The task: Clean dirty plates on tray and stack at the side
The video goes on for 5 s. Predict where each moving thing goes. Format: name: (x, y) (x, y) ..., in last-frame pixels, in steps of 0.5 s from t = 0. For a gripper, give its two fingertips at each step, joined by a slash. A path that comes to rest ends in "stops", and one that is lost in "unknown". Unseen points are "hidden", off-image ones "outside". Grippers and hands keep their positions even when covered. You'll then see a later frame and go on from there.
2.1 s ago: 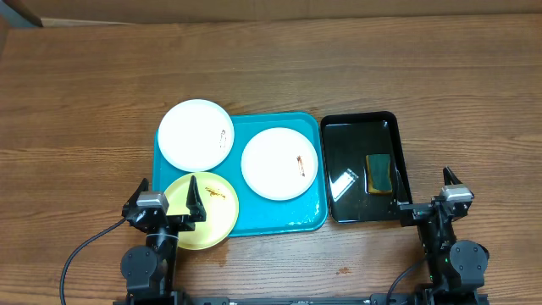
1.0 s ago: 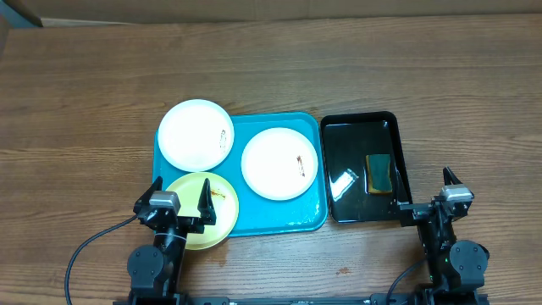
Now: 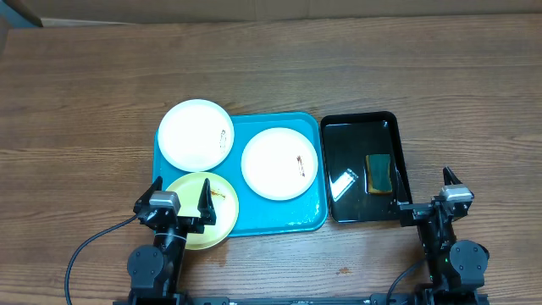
robot's left gripper: (162, 178)/(205, 179) (162, 178)/(205, 179) (162, 178)/(205, 179) (157, 175)/(202, 177) (157, 160)/(207, 171) (184, 113)/(227, 120) (219, 128)/(243, 125) (249, 138)/(262, 138) (237, 147)/(259, 146) (241, 159)/(264, 159) (241, 161)/(264, 161)
robot's right gripper: (397, 173)/(444, 170) (397, 173)/(443, 170) (398, 174)/(440, 174) (407, 155)/(455, 156) (380, 153)/(420, 159) (371, 166)/(407, 171) (364, 173)/(397, 179) (362, 175)/(396, 181) (361, 179)/(394, 185) (364, 179)/(393, 185) (367, 183)/(390, 187)

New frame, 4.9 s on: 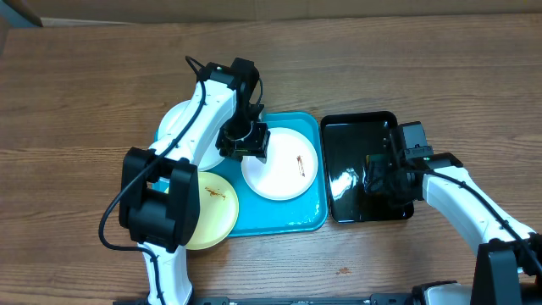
green and yellow sponge: (379, 174) (379, 174) (380, 174) (379, 173) (378, 173) (371, 175) (365, 178) (370, 175) (368, 171) stops
robot's left gripper: (243, 160)/(265, 161) (235, 166)/(255, 166) (239, 168)/(253, 167) (242, 164)/(256, 164) stops
robot's right gripper: (366, 182)/(391, 187) (367, 183)/(389, 187) (365, 186)/(387, 191) (363, 180)/(388, 186) (371, 177)/(392, 183) (356, 182)/(378, 186) (363, 178)/(386, 185) (365, 171)/(384, 180) (356, 148)/(384, 168) (367, 157)/(376, 165) (368, 161)/(384, 178)

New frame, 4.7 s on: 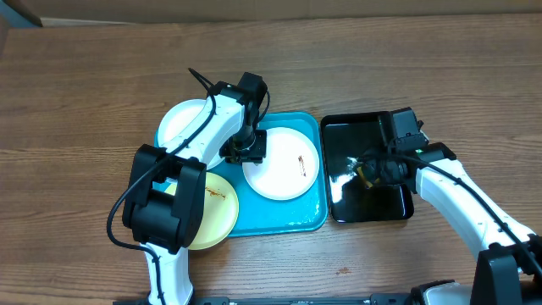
green and yellow sponge: (368, 170) (364, 170) (359, 184) (358, 190) (358, 191) (359, 188) (359, 184) (348, 175) (329, 164) (312, 159) (298, 165)
robot's right gripper: (371, 157)/(380, 167) (371, 166)/(381, 176) (361, 184)/(371, 190) (350, 178)/(373, 186) (353, 179)/(377, 186) (354, 181)/(375, 187) (364, 182)/(365, 182) (363, 166)/(364, 166) (345, 163)/(345, 163) (309, 158)/(309, 158) (301, 158)/(302, 158)

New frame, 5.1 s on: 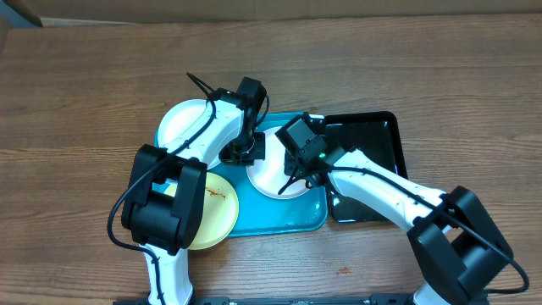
green and yellow sponge: (296, 166) hidden hidden hidden hidden hidden (299, 146) (294, 140) (284, 138) (306, 118) (347, 151)
robot's right gripper: (303, 159)/(303, 159) (293, 162)/(313, 162) (304, 172)/(315, 173) (309, 178)/(309, 178) (309, 177)/(309, 177) (307, 171)/(307, 171) (306, 158)/(306, 158) (302, 153)/(302, 153) (286, 147)/(286, 147) (310, 121)/(310, 121) (364, 172)/(365, 172)

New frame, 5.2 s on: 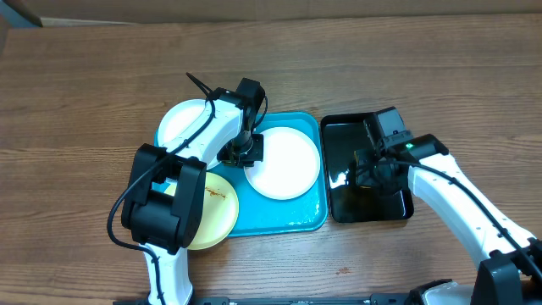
pale pinkish-white plate: (282, 164) (282, 164) (284, 170) (281, 162) (278, 158) (275, 154) (271, 149) (280, 122) (311, 98) (337, 86) (347, 77)
robot's left gripper: (243, 167)/(248, 167) (241, 170)/(246, 170) (247, 167)/(247, 167) (245, 156)/(246, 156) (251, 151)/(251, 151) (252, 150)/(253, 150) (233, 148)/(233, 148) (240, 118)/(240, 118) (274, 93)/(274, 93) (296, 78)/(297, 78) (312, 65)/(312, 65)
robot's right gripper: (371, 177)/(371, 177) (369, 176)/(387, 178) (371, 170)/(391, 173) (365, 162)/(384, 165) (355, 152)/(374, 155) (355, 154)/(374, 157) (378, 158)/(397, 164) (389, 158)/(410, 165) (392, 158)/(413, 165) (394, 155)/(418, 164) (391, 156)/(421, 166)

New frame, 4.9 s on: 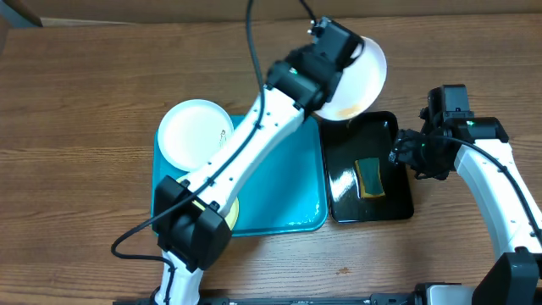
pale pinkish-white plate: (347, 79) (347, 73) (350, 79) (339, 82) (291, 82) (167, 67) (144, 88) (121, 109) (105, 121) stops
robot's left gripper: (310, 67)/(310, 67) (318, 67)/(318, 67) (321, 69)/(321, 69) (323, 78)/(323, 78) (273, 79)/(273, 79) (124, 86)/(125, 86) (69, 133)/(69, 133) (74, 144)/(77, 140) (98, 140)/(109, 123) (162, 132)/(169, 128) (155, 137)/(168, 131)

